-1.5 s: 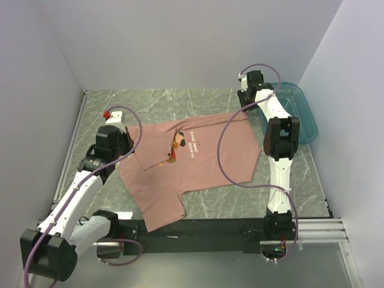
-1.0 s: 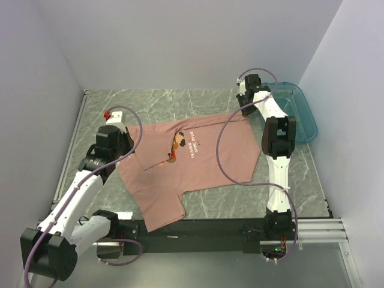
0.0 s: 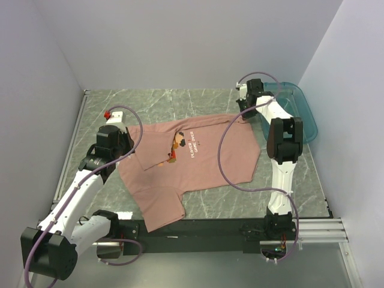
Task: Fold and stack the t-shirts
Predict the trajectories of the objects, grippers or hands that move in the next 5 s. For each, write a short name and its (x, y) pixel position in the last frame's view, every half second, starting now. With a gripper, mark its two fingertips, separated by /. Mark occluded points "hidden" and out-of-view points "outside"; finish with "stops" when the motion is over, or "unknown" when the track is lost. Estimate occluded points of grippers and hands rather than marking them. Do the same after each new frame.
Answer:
robot's right gripper: (243, 119)/(243, 119) (245, 119)/(245, 119) (247, 121)/(247, 121) (247, 125)/(252, 123) (231, 123)/(237, 117) (215, 120)/(219, 114) (217, 124)/(219, 119) (219, 129)/(219, 129) (221, 133)/(222, 131) (238, 124)/(240, 121) (238, 126)/(239, 124)

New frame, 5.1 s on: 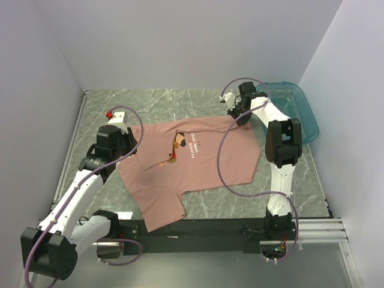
pink printed t-shirt: (185, 160) (185, 160) (185, 160) (185, 160) (185, 160) (185, 160) (183, 158) (178, 156) (169, 152) (163, 150) (162, 149)
robot's left gripper: (133, 143)/(137, 143) (133, 143)/(138, 143) (117, 141)/(131, 136) (122, 136)/(126, 131) (123, 132)/(127, 128) (125, 129)/(128, 125) (127, 121)/(127, 121) (124, 117)/(124, 117) (114, 117)/(114, 117) (108, 112)/(108, 112) (107, 112)/(107, 112)
robot's right gripper: (239, 125)/(239, 125) (240, 135)/(240, 135) (236, 129)/(239, 126) (236, 144)/(239, 142) (236, 143)/(239, 141) (236, 144)/(239, 141) (239, 144)/(242, 141) (247, 148)/(252, 146) (238, 123)/(242, 122) (230, 111)/(234, 111) (229, 123)/(232, 123)

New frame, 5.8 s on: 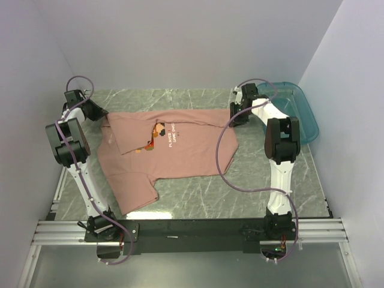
robot's left gripper: (107, 113)/(107, 112) (107, 113)/(107, 112) (107, 113)/(107, 112) (107, 113)/(107, 113) (107, 113)/(108, 113) (107, 113)/(107, 113) (107, 113)/(107, 113) (95, 108)/(100, 103) (143, 110)/(151, 110) (150, 122)/(156, 123) (150, 126)/(155, 126)
robot's right gripper: (229, 126)/(233, 126) (230, 118)/(233, 118) (228, 124)/(231, 124) (227, 124)/(230, 124) (228, 125)/(229, 125) (230, 124)/(230, 124) (233, 124)/(233, 124) stops

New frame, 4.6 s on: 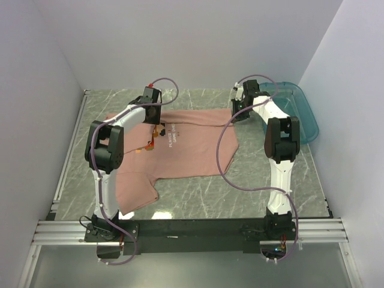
robot's left gripper: (151, 122)/(156, 123) (151, 127)/(154, 127) (151, 131)/(151, 131) (150, 132)/(150, 132) (149, 131)/(149, 131) (143, 127)/(151, 128) (114, 145)/(118, 141) (120, 154)/(123, 150) (120, 154)/(122, 151) (121, 153)/(121, 152) (120, 149)/(120, 149)

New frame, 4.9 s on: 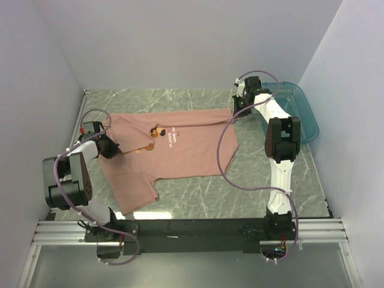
robot's left gripper: (121, 151)/(121, 151) (116, 149)/(116, 149) (111, 155)/(117, 147) (94, 149)/(105, 135) (109, 148)/(121, 139) (109, 147)/(122, 139) (109, 147)/(122, 139) (109, 146)/(121, 138) (109, 146)/(121, 138) (104, 152)/(115, 142) (94, 156)/(107, 141)
robot's right gripper: (234, 118)/(234, 118) (234, 118)/(234, 118) (234, 118)/(234, 118) (231, 121)/(236, 119) (238, 165)/(241, 162) (231, 160)/(235, 158) (231, 160)/(232, 160) (242, 161)/(242, 161) (249, 172)/(249, 172) (234, 169)/(237, 162) (146, 192)/(142, 181)

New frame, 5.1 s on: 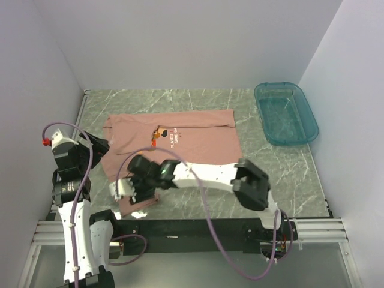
robot's left gripper: (92, 156)/(106, 141) (81, 161)/(96, 144) (78, 163)/(92, 145) (77, 164)/(92, 145) (78, 163)/(93, 145) (95, 163)/(107, 146) (127, 177)/(131, 165) (141, 182)/(144, 171) (146, 188)/(148, 178) (148, 182)/(149, 177) (147, 179)/(147, 179)
robot's right gripper: (140, 197)/(137, 186) (143, 205)/(140, 196) (141, 205)/(139, 198) (142, 208)/(139, 200) (143, 199)/(143, 199) (148, 192)/(148, 192) (150, 175)/(150, 175) (151, 168)/(151, 168) stops

